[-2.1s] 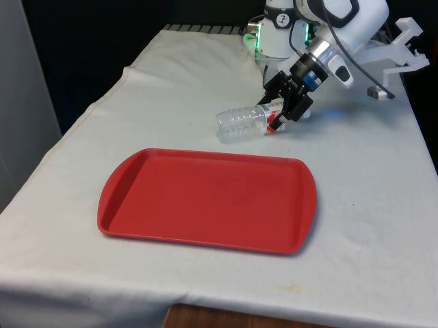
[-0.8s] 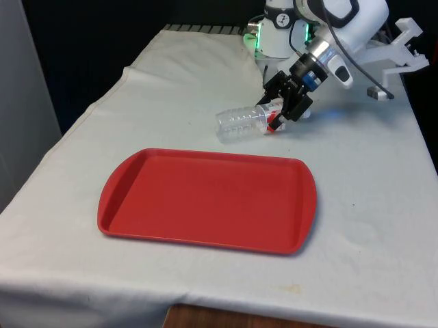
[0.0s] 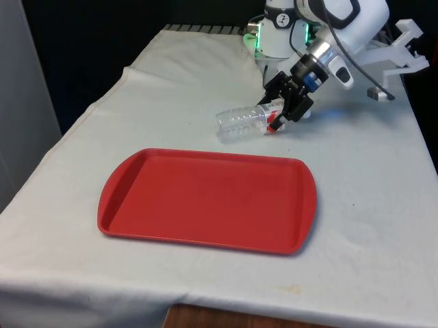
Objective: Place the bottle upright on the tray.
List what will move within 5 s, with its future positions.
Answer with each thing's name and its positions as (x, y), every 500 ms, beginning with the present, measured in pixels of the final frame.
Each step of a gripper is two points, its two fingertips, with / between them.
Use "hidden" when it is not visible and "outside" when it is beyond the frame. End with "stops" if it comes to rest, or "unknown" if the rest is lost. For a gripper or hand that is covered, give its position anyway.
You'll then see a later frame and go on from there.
clear plastic bottle: (260, 120) (260, 120) (260, 120) (259, 119) (258, 115) (258, 115) (258, 113) (260, 110) (262, 107) (264, 104) (265, 104)
black two-finger gripper: (272, 128)/(258, 108) (272, 128)/(258, 108) (272, 128)/(258, 108) (268, 128)/(261, 112) (265, 120)/(260, 109) (264, 120)/(260, 108) (264, 118)/(260, 107) (266, 115)/(261, 103) (267, 111)/(262, 100) (269, 109)/(264, 97) (270, 109)/(265, 97)

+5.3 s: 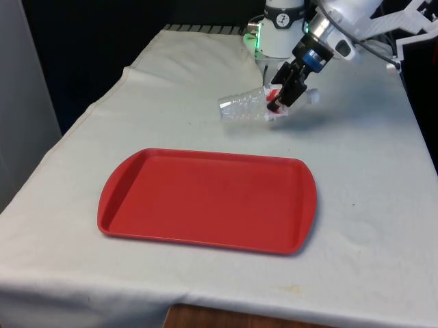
clear plastic bottle: (266, 104) (268, 94) (269, 82) (269, 70) (268, 59) (269, 43) (269, 30) (270, 20) stops
black two-finger gripper: (270, 109)/(266, 97) (271, 99)/(267, 88) (273, 87)/(269, 76) (273, 75)/(268, 65) (272, 63)/(268, 54) (272, 47)/(268, 39) (273, 33)/(269, 26) (273, 23)/(269, 17) (273, 18)/(269, 13) stops

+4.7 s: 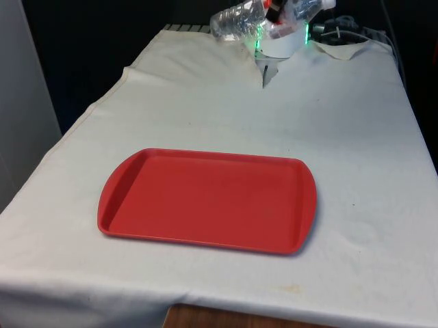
clear plastic bottle: (270, 16) (273, 20) (275, 24) (278, 27) (280, 29) (284, 31) (289, 33) stops
black two-finger gripper: (271, 18)/(270, 13) (274, 22)/(274, 16) (277, 25)/(278, 18) (279, 27)/(282, 20) (282, 28)/(287, 21) (285, 28)/(293, 23) (289, 29)/(299, 25) (289, 29)/(302, 26) stops

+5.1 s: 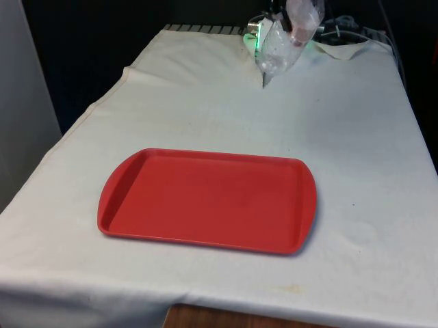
clear plastic bottle: (291, 31) (292, 31) (292, 32) (292, 32) (289, 34) (288, 41) (285, 49) (277, 62) (274, 71) (273, 77) (271, 83)
black two-finger gripper: (287, 30)/(304, 28) (287, 31)/(305, 30) (286, 33)/(306, 32) (284, 34)/(306, 33) (281, 36)/(304, 36) (277, 44)/(301, 44) (273, 53)/(298, 52) (265, 67)/(290, 65) (262, 76)/(286, 74) (261, 82)/(285, 81) (258, 89)/(283, 87)

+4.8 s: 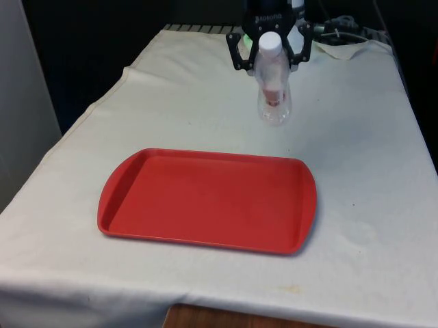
clear plastic bottle: (273, 81) (268, 87) (259, 94) (249, 101) (237, 106) (224, 111) (212, 114) (205, 114) (204, 113) (204, 113) (205, 118)
black two-finger gripper: (260, 86)/(285, 85) (256, 93)/(281, 92) (247, 99)/(272, 98) (236, 105)/(261, 105) (225, 109)/(250, 111) (210, 113)/(235, 116) (198, 115)/(222, 119) (192, 114)/(215, 119) (191, 112)/(214, 118) (191, 112)/(213, 118) (191, 117)/(212, 122)

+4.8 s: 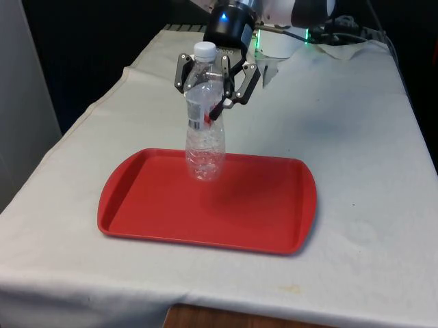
clear plastic bottle: (205, 113) (205, 124) (205, 127) (206, 138) (206, 143) (206, 146) (206, 149) stops
black two-finger gripper: (192, 113)/(213, 118) (191, 122)/(211, 127) (191, 126)/(211, 131) (191, 136)/(211, 141) (191, 141)/(211, 146) (191, 143)/(210, 148) (191, 146)/(210, 151) stops

